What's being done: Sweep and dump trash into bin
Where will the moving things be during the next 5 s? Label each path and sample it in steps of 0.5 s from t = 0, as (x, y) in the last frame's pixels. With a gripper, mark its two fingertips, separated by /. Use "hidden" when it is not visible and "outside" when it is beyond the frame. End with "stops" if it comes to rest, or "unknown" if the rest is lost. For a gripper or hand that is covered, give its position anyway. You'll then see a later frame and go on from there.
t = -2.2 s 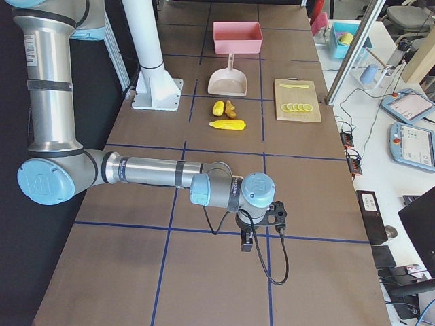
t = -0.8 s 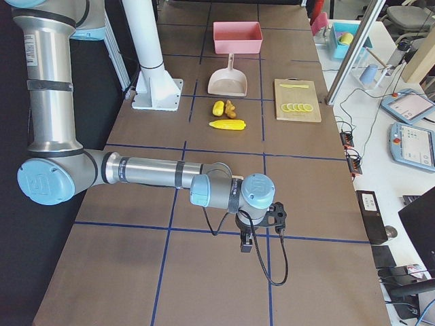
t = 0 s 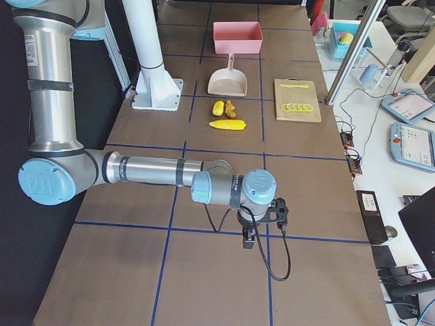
robot's left gripper: outside outside/(251, 4) (262, 16)/(255, 20) (259, 23)/(250, 27) (258, 28)/(248, 32) (256, 33)/(245, 36) (256, 33)/(245, 36) (256, 33)/(245, 36) (255, 35)/(244, 38) (254, 36)/(244, 39) (250, 43)/(237, 45)
robot's right gripper: (245, 217)/(246, 242) (248, 207)/(250, 231) (249, 187)/(251, 210) (248, 171)/(251, 192) (240, 159)/(240, 178) (219, 159)/(215, 176) (208, 164)/(205, 181) (202, 166)/(199, 182) (200, 173)/(198, 182) (200, 175)/(199, 180) (205, 172)/(204, 177)

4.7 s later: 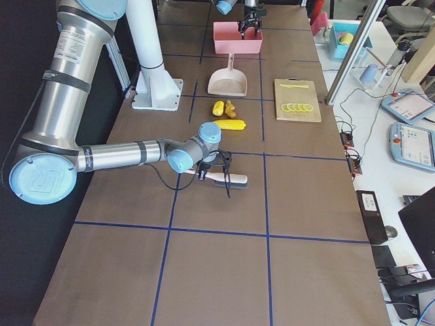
hand brush with dark bristles: (220, 178) (226, 172) (229, 167) (231, 162) (232, 158) (230, 154) (231, 147) (229, 143) (226, 140) (223, 136) (218, 130)
robot's left gripper: (253, 39)/(242, 41) (247, 47)/(234, 48) (235, 60)/(221, 59) (232, 65)/(218, 64) (233, 66)/(220, 66) (231, 68)/(218, 67) (229, 67)/(223, 67) stops
robot's right gripper: (203, 174)/(202, 179) (207, 168)/(206, 173) (214, 159)/(213, 164) (215, 156)/(214, 160) (213, 154)/(212, 159) (211, 151)/(210, 155) (214, 143)/(213, 148) (213, 140)/(212, 144) (210, 136)/(209, 141) (206, 135)/(206, 139) (202, 129)/(202, 132)

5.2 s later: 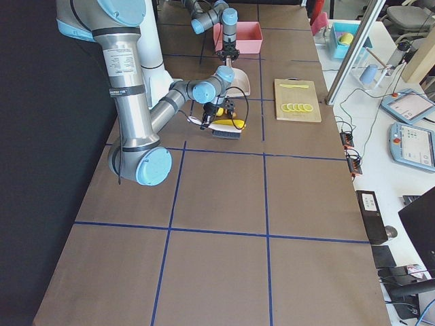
hand brush with dark bristles: (217, 128) (220, 126) (220, 118) (220, 110) (221, 102) (222, 94) (224, 90) (225, 86) (228, 83) (233, 81) (237, 85)
yellow toy corn cob: (228, 124) (228, 124) (227, 117) (225, 109) (224, 103) (224, 97) (224, 95) (224, 93) (224, 92) (226, 92) (231, 85)
yellow toy potato: (218, 109) (219, 109) (218, 104) (218, 99) (217, 93) (217, 87) (216, 87) (215, 87) (215, 87) (217, 88) (220, 82)
brown toy ginger root: (230, 109) (230, 111) (229, 105) (227, 99) (227, 92) (227, 85) (227, 83) (227, 81) (227, 81) (226, 84) hidden
robot's left gripper: (229, 66)/(224, 66) (228, 67)/(223, 67) (227, 67)/(223, 67) (227, 68)/(222, 68) (226, 69)/(221, 69) (225, 69)/(221, 69) (226, 70)/(221, 70) (226, 70)/(221, 70) (226, 71)/(221, 72) (227, 75)/(222, 75) (225, 75)/(221, 75)
robot's right gripper: (202, 126)/(202, 129) (205, 124)/(204, 127) (206, 118)/(206, 121) (206, 108)/(206, 111) (205, 100)/(205, 103) (206, 93)/(206, 95) (208, 88)/(207, 91) (209, 83)/(209, 86) (214, 81)/(213, 84) (218, 79)/(218, 82) (224, 82)/(223, 86)

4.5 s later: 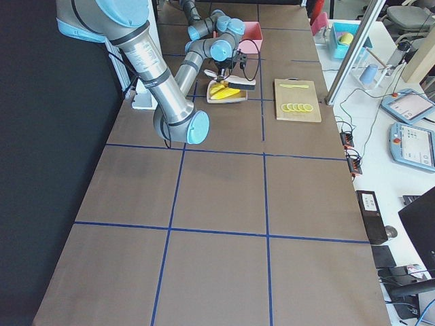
hand brush with dark bristles: (233, 81) (236, 85) (240, 88) (242, 93) (242, 99) (242, 103) (241, 106) (239, 109) (229, 131) (223, 143) (220, 149)
beige dustpan: (226, 88) (231, 81) (237, 74) (245, 60) (255, 38) (258, 23) (254, 12) (250, 1) stops
yellow toy corn cob: (226, 93) (231, 86) (235, 79) (244, 64) (255, 41) (258, 25) (254, 13) (249, 3) (249, 4) (247, 6) (246, 8)
yellow toy potato: (217, 89) (220, 83) (223, 77) (231, 63) (243, 41) (247, 25) (243, 13) (239, 3) stops
brown toy ginger root: (226, 84) hidden hidden hidden (254, 24) hidden hidden hidden hidden hidden hidden
robot's left gripper: (227, 75)/(222, 75) (226, 75)/(221, 75) (227, 70)/(222, 70) (237, 54)/(232, 54) (243, 33)/(239, 34) (242, 17)/(238, 18) (239, 4)/(235, 5) outside outside outside outside
robot's right gripper: (218, 79)/(217, 82) (223, 81)/(223, 85) (225, 88)/(224, 92) (225, 88)/(225, 92) (226, 94)/(225, 97) (223, 102)/(223, 106) (223, 103)/(223, 107) (221, 108)/(221, 112) (210, 130)/(209, 134) (202, 144)/(201, 148) (201, 147)/(200, 151)

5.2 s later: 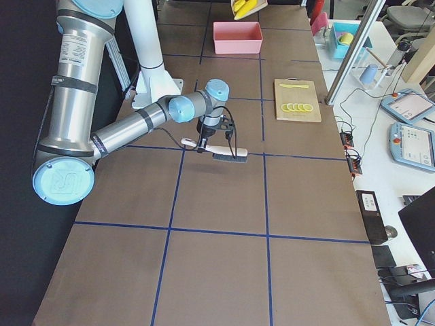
hand brush with dark bristles: (219, 151) (216, 155) (214, 160) (216, 167) (217, 174) stops
beige dustpan: (248, 3) (246, 3) (245, 3) (245, 4) (245, 4) (246, 4) (246, 5) (244, 14) (240, 30) (236, 46) (232, 61)
yellow toy potato: (239, 5) (228, 25) (222, 39) stops
robot's left gripper: outside outside outside outside outside outside outside outside (243, 1)/(239, 3) (235, 27)/(231, 28) (232, 48)/(227, 48)
robot's right gripper: (200, 148)/(200, 152) (197, 152)/(196, 156) (196, 154)/(195, 158) (198, 160)/(197, 165) (199, 172)/(199, 176) (201, 175)/(200, 179) (203, 170)/(201, 181) (214, 160)/(211, 177) (232, 155)/(229, 173) (239, 157)/(236, 176) (242, 159)/(240, 178)

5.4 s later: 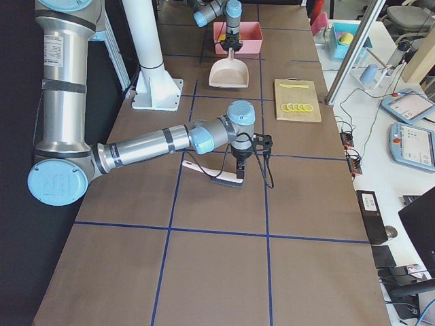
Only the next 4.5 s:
robot's left gripper: (231, 56)/(227, 56) (232, 62)/(228, 62) (237, 64)/(225, 64) (241, 57)/(227, 58) (243, 42)/(232, 48) (251, 17)/(246, 24) outside/(250, 2) outside/(246, 2) stops
robot's right gripper: (243, 159)/(241, 178) (243, 158)/(241, 177) (243, 158)/(241, 177) (244, 157)/(242, 176) (247, 153)/(246, 172) (250, 150)/(250, 169) (251, 153)/(252, 172) (252, 179)/(254, 201) (249, 200)/(249, 224) (244, 218)/(244, 244)

